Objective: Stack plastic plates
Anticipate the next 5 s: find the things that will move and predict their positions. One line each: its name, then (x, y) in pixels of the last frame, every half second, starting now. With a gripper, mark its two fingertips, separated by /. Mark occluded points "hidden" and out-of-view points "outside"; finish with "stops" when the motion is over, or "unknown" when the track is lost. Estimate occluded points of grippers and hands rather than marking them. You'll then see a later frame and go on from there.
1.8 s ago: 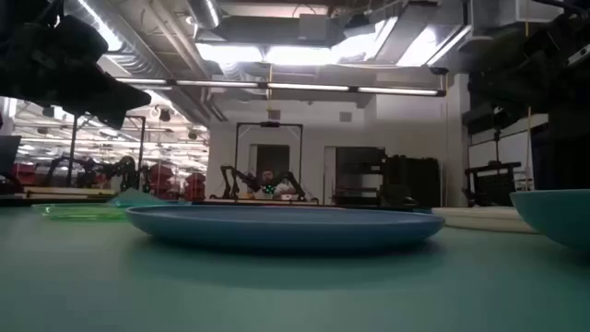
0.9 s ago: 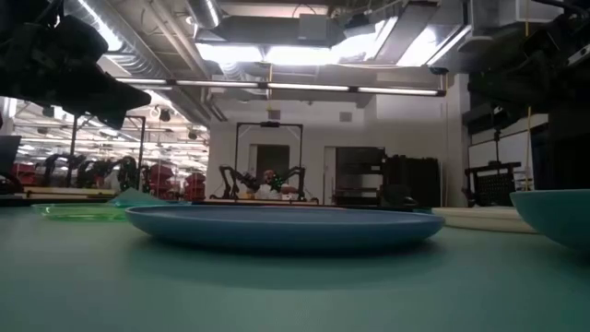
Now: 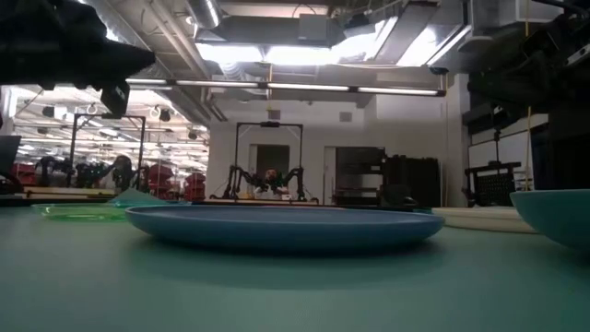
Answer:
robot's left gripper: (155, 57)/(155, 56) (167, 34)/(167, 34) (225, 9)/(225, 9) (281, 1)/(281, 1) outside outside (485, 92)/(519, 66) (500, 167)/(536, 148) (494, 165)/(529, 152) (500, 219)/(539, 211) (521, 212)/(543, 207)
robot's right gripper: (473, 87)/(473, 87) (472, 85)/(472, 85) (472, 80)/(472, 80) (472, 76)/(472, 76) (470, 72)/(470, 72) (492, 55)/(492, 55) (482, 78)/(482, 78) (479, 81)/(479, 81) stops

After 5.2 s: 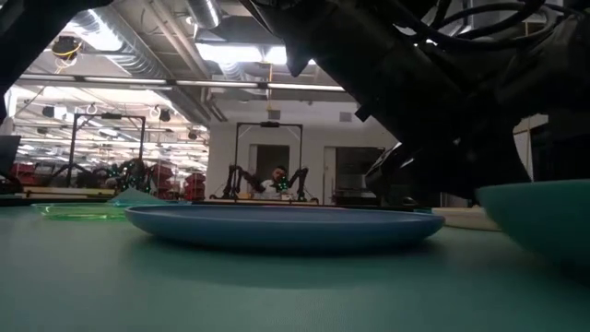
teal plastic plate: (568, 222) (562, 222) (564, 149) (526, 133) (487, 116) (406, 90) (315, 63) (293, 90) (301, 150) (289, 184) (296, 190)
robot's left gripper: (526, 209)/(532, 207) (534, 200)/(535, 200) (554, 151)/(555, 151) (513, 108)/(516, 107) (416, 64)/(417, 64) (341, 29)/(342, 29) (278, 16)/(278, 16) (255, 84)/(255, 83) (257, 129)/(258, 129) (251, 156)/(252, 156) (253, 168)/(253, 168)
robot's right gripper: (478, 86)/(478, 86) (476, 88)/(476, 88) (486, 69)/(486, 69) (495, 62)/(495, 62) (494, 64)/(494, 64) (494, 68)/(494, 68) (494, 68)/(494, 68) (488, 72)/(488, 72) (487, 76)/(487, 76) stops

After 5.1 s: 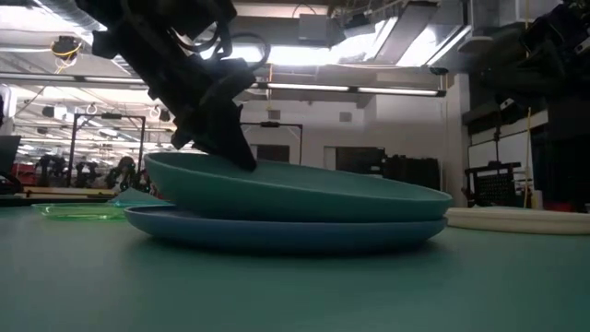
black plastic plate: hidden hidden hidden hidden hidden hidden hidden hidden (6, 208) (17, 189) (35, 157)
robot's left gripper: (252, 169)/(253, 169) (250, 162)/(257, 159) (276, 79)/(282, 70) (276, 50)/(284, 38) (198, 65)/(210, 50) (2, 83)/(19, 74) outside outside outside outside outside
robot's right gripper: (486, 80)/(486, 80) (486, 80)/(486, 80) (486, 80)/(486, 80) (490, 75)/(490, 75) (479, 23)/(479, 23) (472, 28)/(472, 28) (471, 32)/(471, 32) stops

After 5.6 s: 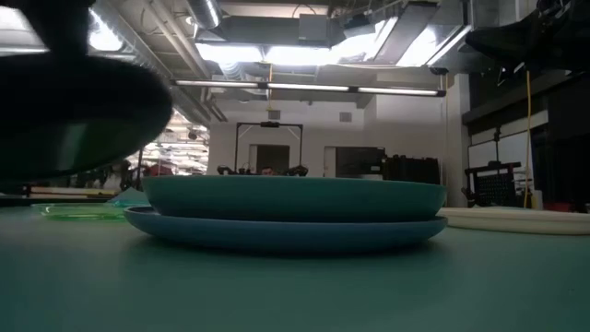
black plastic plate: (57, 118) (136, 99) (215, 79) (270, 74) (276, 116) hidden hidden hidden hidden hidden hidden
robot's left gripper: (79, 75)/(80, 74) (171, 43)/(171, 42) (253, 21)/(253, 20) (316, 4)/(316, 3) (315, 78)/(316, 77) (307, 145)/(308, 145) (315, 150)/(320, 150) (322, 110)/(332, 104) (338, 23)/(343, 20) (324, 37)/(328, 35) outside
robot's right gripper: (471, 35)/(471, 35) (471, 36)/(471, 36) (470, 36)/(470, 36) (470, 37)/(470, 37) (470, 41)/(470, 41) (469, 41)/(469, 41) (469, 41)/(469, 41) (470, 41)/(470, 41) (466, 52)/(466, 52) (438, 88)/(438, 88) (428, 120)/(428, 120)

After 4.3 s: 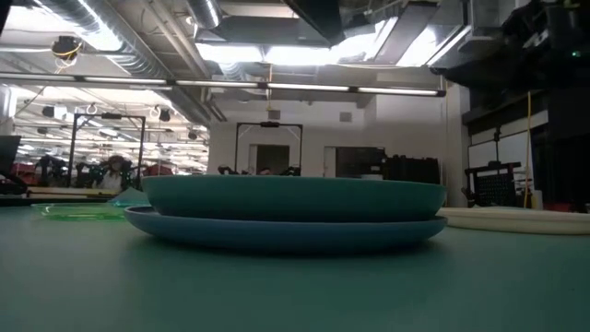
cream plastic plate: (513, 219) (513, 219) (513, 219) (513, 219) (513, 219) (513, 219) (472, 218) (431, 188) (387, 139) (334, 125) (303, 140)
robot's left gripper: (333, 37)/(337, 37) (319, 25)/(321, 19) outside outside outside outside outside outside outside outside outside
robot's right gripper: (448, 74)/(448, 74) (427, 108)/(427, 108) (425, 113)/(425, 113) (445, 163)/(445, 163) (489, 208)/(482, 209) (488, 221)/(483, 219) (486, 220)/(486, 220) (453, 176)/(453, 176) (433, 122)/(433, 122) (383, 113)/(383, 113) (336, 131)/(336, 131)

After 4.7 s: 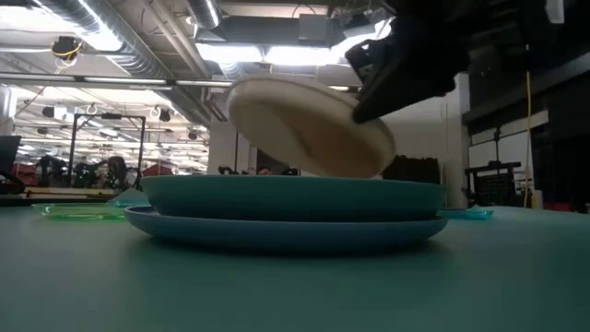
cream plastic plate: (311, 129) (297, 148) (284, 167) hidden hidden hidden hidden hidden hidden hidden hidden
robot's left gripper: outside outside outside outside outside outside (243, 67)/(245, 60) (149, 139)/(148, 137) (117, 179)/(111, 184) (107, 192)/(101, 199) (95, 211)/(90, 219)
robot's right gripper: (354, 112)/(354, 112) (333, 150)/(333, 150) (327, 154)/(327, 154) (325, 169)/(325, 169) (348, 125)/(332, 128) (433, 77)/(414, 85) (447, 118)/(434, 122) (440, 111)/(428, 116) stops

